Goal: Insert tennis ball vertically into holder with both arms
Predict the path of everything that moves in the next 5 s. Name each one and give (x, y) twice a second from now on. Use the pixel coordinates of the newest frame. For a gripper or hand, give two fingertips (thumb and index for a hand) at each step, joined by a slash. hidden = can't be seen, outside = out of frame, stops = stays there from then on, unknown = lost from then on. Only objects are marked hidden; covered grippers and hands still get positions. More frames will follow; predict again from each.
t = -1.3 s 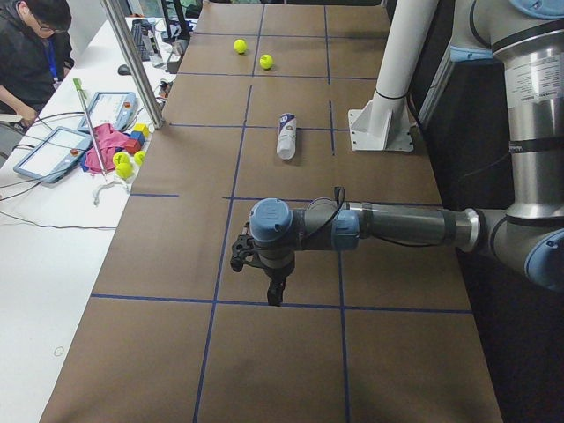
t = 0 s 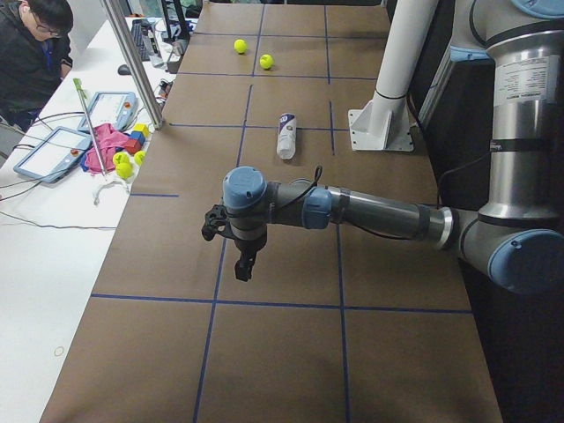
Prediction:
human hand on the left: outside outside outside (27, 113)/(28, 119) (26, 111)/(26, 118) (26, 109)/(25, 117) outside outside outside outside (43, 106)/(41, 113)
robot's left gripper: (245, 273)/(257, 244) (224, 229)/(246, 209) (226, 165)/(250, 155) (244, 125)/(266, 120) (267, 106)/(288, 105) (276, 102)/(295, 102) (278, 110)/(298, 111) (282, 116)/(302, 117) (282, 121)/(301, 122) (280, 125)/(299, 127) (278, 128)/(297, 130)

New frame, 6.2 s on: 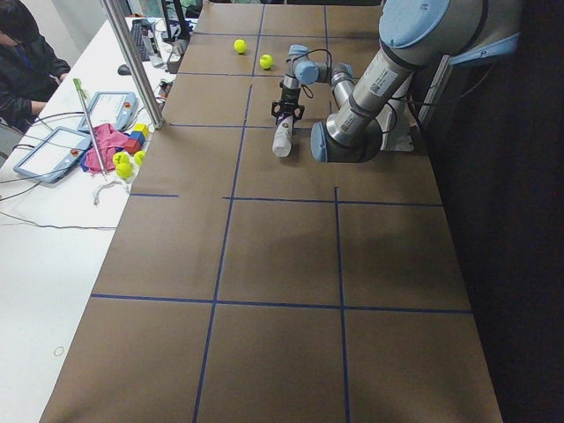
clear tennis ball can: (284, 134) (277, 112) (271, 97) (265, 88) (263, 89) (261, 90) (262, 97) (264, 102) (266, 108) stops
robot's left gripper: (278, 126)/(290, 128) (272, 104)/(284, 106) (261, 76)/(274, 77) (259, 69)/(272, 68) (260, 57)/(273, 56) (256, 69)/(269, 68) (257, 81)/(270, 79) (261, 89)/(274, 86) (260, 95)/(274, 92) stops

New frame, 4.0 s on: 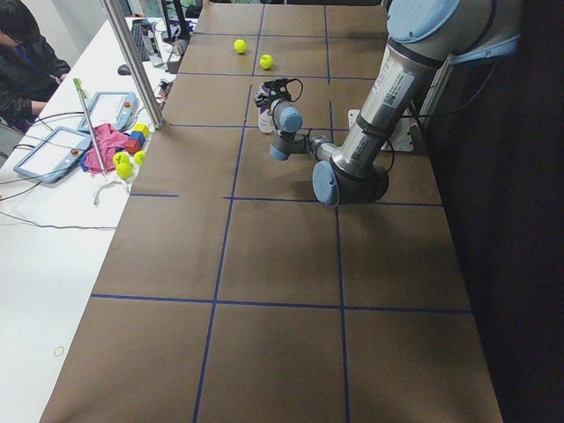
robot's right gripper: (295, 2)/outside (295, 2)/outside (291, 2)/outside (282, 8)/(279, 2) (274, 27)/(271, 19) (265, 52)/(262, 43) (266, 62)/(263, 54) (268, 67)/(265, 58) (268, 68)/(265, 61) (267, 65)/(265, 59) (265, 59)/(264, 53)

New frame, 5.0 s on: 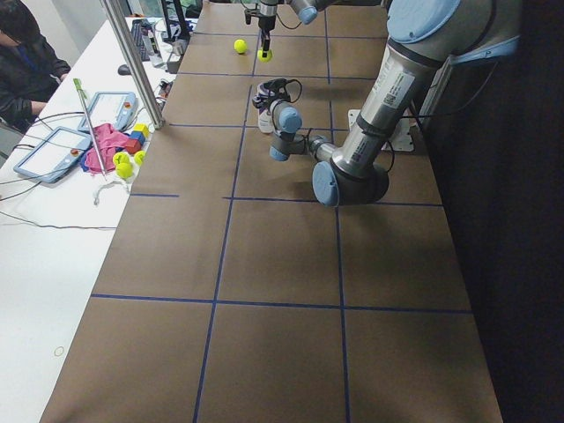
yellow tennis ball: (264, 55) (267, 56) (269, 58) (271, 60) (269, 66) (267, 72) (265, 78) (265, 79) (266, 100) (266, 122) (266, 124)
robot's right gripper: (265, 59)/(264, 53) (268, 59)/(269, 54) (271, 61)/(273, 56) (268, 66)/(271, 60) (261, 78)/(265, 71) (262, 82)/(265, 75) (263, 84)/(266, 76) (263, 85)/(266, 76) (263, 85)/(267, 73) (263, 83)/(267, 72) (255, 67)/(256, 56)

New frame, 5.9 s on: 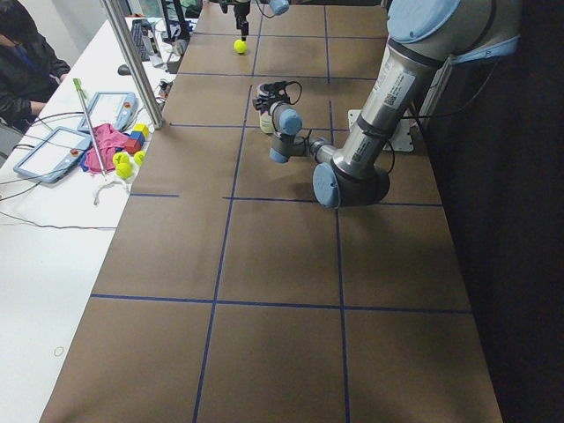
yellow tennis ball: (240, 46) (240, 46) (240, 46) (239, 45) (239, 45) (237, 45) (238, 46) (250, 53) (262, 61) (270, 67) (267, 73)
robot's right gripper: (245, 43)/(240, 32) (240, 47)/(235, 38) (242, 49)/(235, 40) (244, 53)/(238, 43) (245, 54)/(240, 47) (239, 52)/(235, 46) (238, 53)/(237, 47) (249, 64)/(250, 57) (265, 69)/(267, 62) (270, 76)/(273, 69) (265, 82)/(268, 75)

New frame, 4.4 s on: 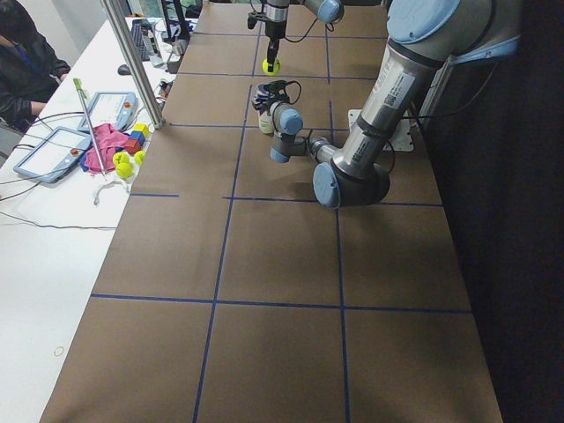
yellow tennis ball: (271, 66) (268, 71) (265, 77) (266, 95) (267, 113) (267, 114) hidden hidden (267, 114) stops
robot's left gripper: (257, 98)/(273, 95) (258, 99)/(274, 95) (258, 98)/(274, 95) (258, 98)/(274, 95) (258, 99)/(274, 95) (257, 93)/(275, 90) (254, 85)/(272, 80) (238, 80)/(257, 74) (214, 103)/(234, 96) (192, 138)/(212, 130) (172, 178)/(190, 165)
robot's right gripper: (270, 74)/(273, 67) (266, 81)/(269, 74) (265, 84)/(267, 76) (265, 84)/(268, 73) (266, 84)/(268, 72) (266, 77)/(267, 66) (263, 63)/(262, 53) (258, 49)/(255, 38) (257, 32)/(252, 22) (265, 14)/(259, 5) (278, 3)/outside

